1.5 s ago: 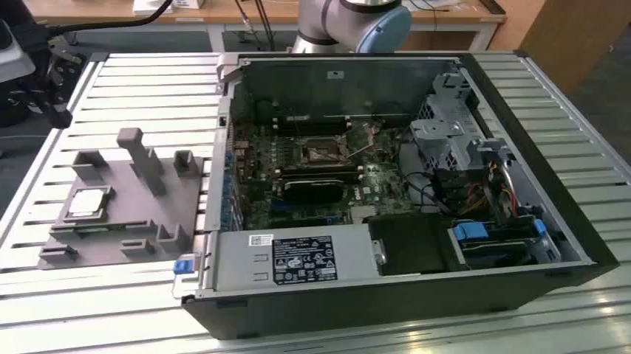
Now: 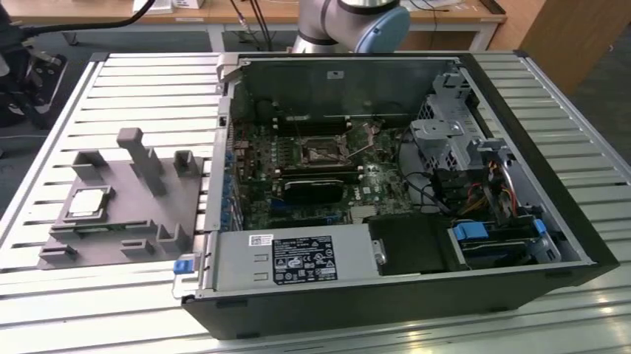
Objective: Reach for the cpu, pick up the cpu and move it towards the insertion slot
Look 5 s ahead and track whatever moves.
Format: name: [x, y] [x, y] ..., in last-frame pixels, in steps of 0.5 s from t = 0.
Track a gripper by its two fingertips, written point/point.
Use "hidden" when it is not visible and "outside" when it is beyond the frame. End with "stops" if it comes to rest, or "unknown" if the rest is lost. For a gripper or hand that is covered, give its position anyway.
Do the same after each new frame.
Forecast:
gripper: [56, 125]/[55, 125] [48, 130]/[48, 130] [53, 138]/[44, 138] [64, 144]/[36, 146] [73, 148]/[31, 150] [80, 150]/[27, 153] [83, 153]/[31, 155] [85, 157]/[34, 161] [88, 161]/[38, 165] [91, 166]/[41, 170] [93, 171]/[44, 175]

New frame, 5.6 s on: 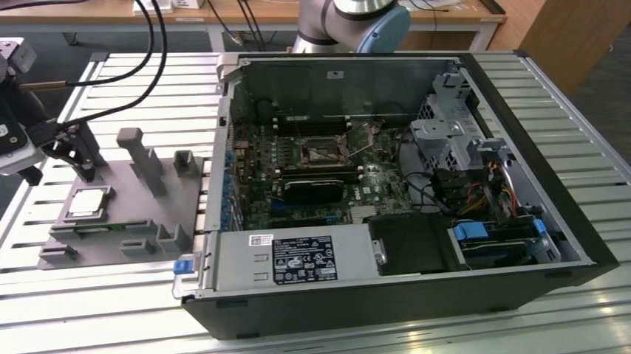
gripper: [97, 176]/[48, 180] [100, 180]/[52, 184] [102, 183]/[56, 187] [105, 187]/[59, 191] [109, 189]/[59, 193] [112, 192]/[62, 196] [114, 196]/[66, 199] [116, 198]/[68, 202] [117, 199]/[70, 202] stops

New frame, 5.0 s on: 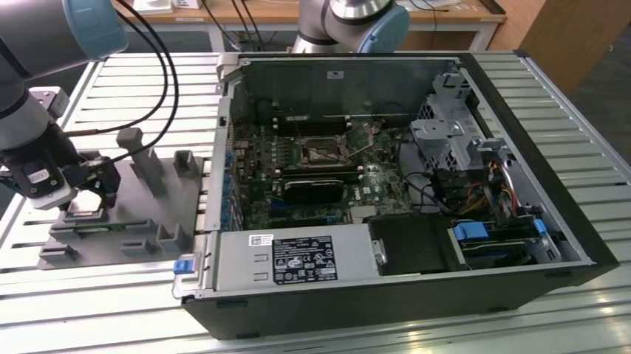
silver square CPU: [87, 202] [87, 202] [87, 202] [87, 202] [86, 201] [84, 199] [80, 194] [75, 188] [69, 183] [64, 178] [59, 172]
gripper: [119, 202]/[74, 205] [117, 202]/[76, 205] [115, 203]/[79, 205] [113, 203]/[80, 205] [111, 203]/[83, 205] [109, 200]/[80, 203] [106, 196]/[77, 199] [102, 191]/[72, 193] [97, 185]/[66, 187] [92, 179]/[60, 181] [88, 173]/[55, 175]

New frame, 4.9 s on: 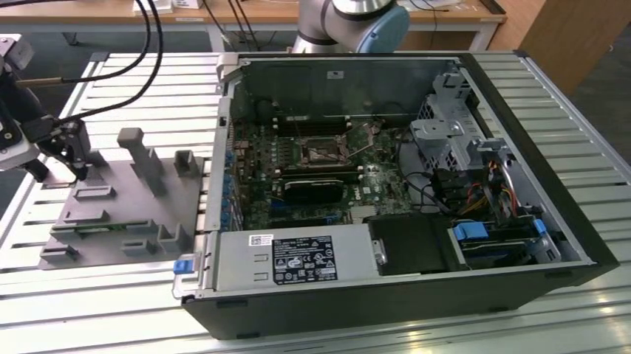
silver square CPU: [60, 173] [54, 167] [49, 162] [43, 156] [38, 151] [33, 146] [29, 141] [26, 138] [22, 134] [18, 130] [15, 126]
gripper: [89, 174]/[56, 176] [85, 169]/[51, 171] [80, 164]/[46, 166] [76, 158]/[41, 161] [71, 153]/[35, 155] [67, 148]/[31, 150] [64, 144]/[27, 146] [61, 140]/[23, 142] [58, 137]/[20, 139] [55, 133]/[17, 135] [53, 130]/[14, 132]

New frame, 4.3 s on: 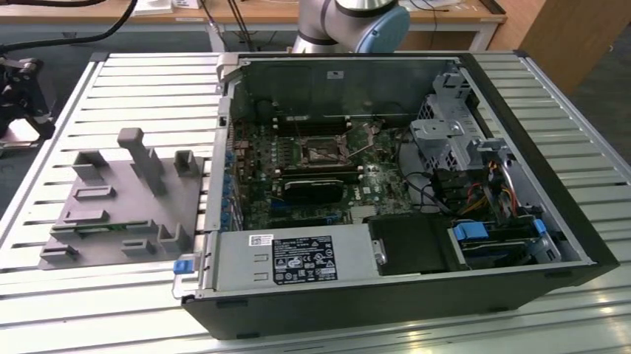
silver square CPU: [20, 132] [16, 128] [13, 124] [10, 120] [6, 116] [3, 109] [0, 102] [0, 95] [0, 93] [5, 94] [14, 94]
gripper: [56, 135]/[18, 137] [54, 132]/[15, 134] [51, 128]/[12, 130] [48, 124]/[8, 126] [45, 120]/[4, 122] [40, 115]/outside [33, 106]/outside [27, 99]/outside [34, 97]/outside [43, 97]/[0, 99] [52, 98]/[9, 99]

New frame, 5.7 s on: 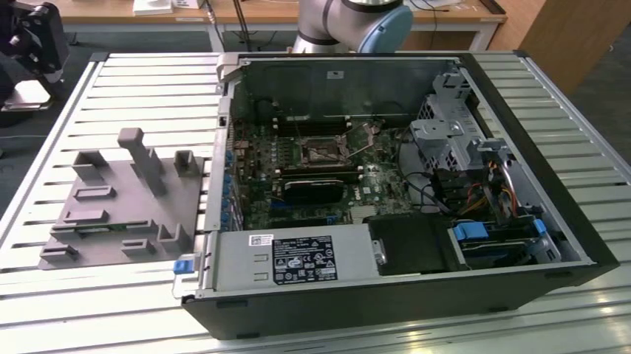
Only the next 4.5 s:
silver square CPU: [30, 94] [44, 94] [58, 94] [72, 94] [86, 93] [99, 92] [112, 92] [124, 91] [137, 91] [144, 90]
gripper: [67, 98]/[25, 99] [82, 97]/[40, 99] [96, 97]/[54, 98] [109, 97]/[68, 98] [122, 96]/[81, 98] [134, 96]/[93, 97] [146, 95]/[106, 97] [157, 95]/[117, 97] [168, 95]/[129, 96] [182, 94]/[143, 96]

